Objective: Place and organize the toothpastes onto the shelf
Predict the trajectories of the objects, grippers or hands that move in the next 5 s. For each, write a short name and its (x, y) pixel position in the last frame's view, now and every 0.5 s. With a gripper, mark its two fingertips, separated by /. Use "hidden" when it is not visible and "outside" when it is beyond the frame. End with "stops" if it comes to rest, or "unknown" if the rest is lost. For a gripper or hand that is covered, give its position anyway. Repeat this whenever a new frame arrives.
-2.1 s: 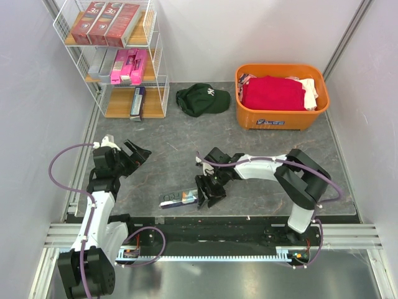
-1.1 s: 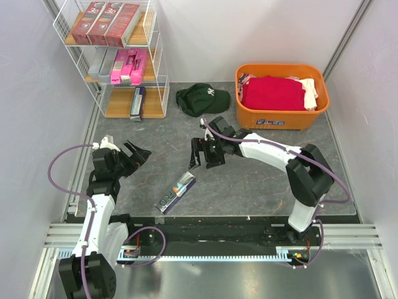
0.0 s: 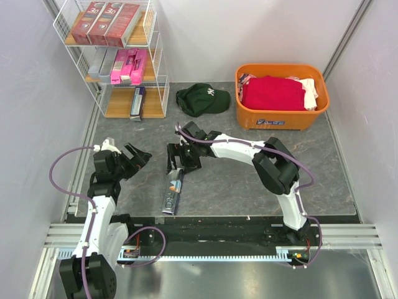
purple and silver toothpaste box: (173, 192) (177, 192) (182, 192) (196, 155) (210, 121) (218, 108) (212, 110) (203, 113) (184, 118) (152, 125) (148, 117)
robot's left gripper: (137, 166)/(150, 155) (137, 166)/(150, 155) (137, 166)/(150, 155) (140, 155)/(152, 146) (166, 138)/(179, 135) (197, 136)/(211, 138) (203, 124)/(213, 126) (204, 126)/(211, 127) (175, 134)/(179, 132) (147, 147)/(149, 142) (146, 134)/(147, 128)
robot's right gripper: (167, 174)/(184, 173) (166, 180)/(184, 173) (171, 182)/(181, 177) (187, 146)/(197, 146) (215, 106)/(223, 111) (225, 94)/(231, 100) (223, 95)/(229, 102) (220, 91)/(229, 103) (219, 90)/(228, 102) (218, 95)/(228, 108) (222, 97)/(231, 109)

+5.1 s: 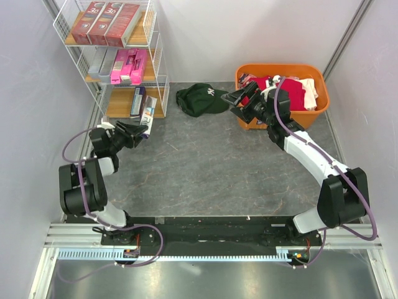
purple and silver toothpaste box: (147, 116) (149, 111) (151, 106) (152, 106) (152, 108) (151, 108) (150, 105) (149, 105) (148, 105) stops
robot's left gripper: (146, 131)/(147, 126) (147, 118)/(148, 112) (154, 115)/(154, 109) (155, 119)/(155, 104) (153, 122)/(155, 107) (154, 116)/(154, 101) (145, 114)/(149, 98) (145, 135)/(152, 120) (146, 133)/(153, 119) (149, 127)/(163, 120) (146, 148)/(162, 142)
robot's right gripper: (223, 97)/(232, 109) (224, 99)/(233, 112) (226, 100)/(235, 113) (227, 103)/(235, 115) (227, 105)/(236, 118) (228, 105)/(237, 118) (227, 108)/(236, 120) (227, 110)/(236, 122) (226, 110)/(235, 122) (233, 114)/(245, 123) (244, 131)/(261, 138)

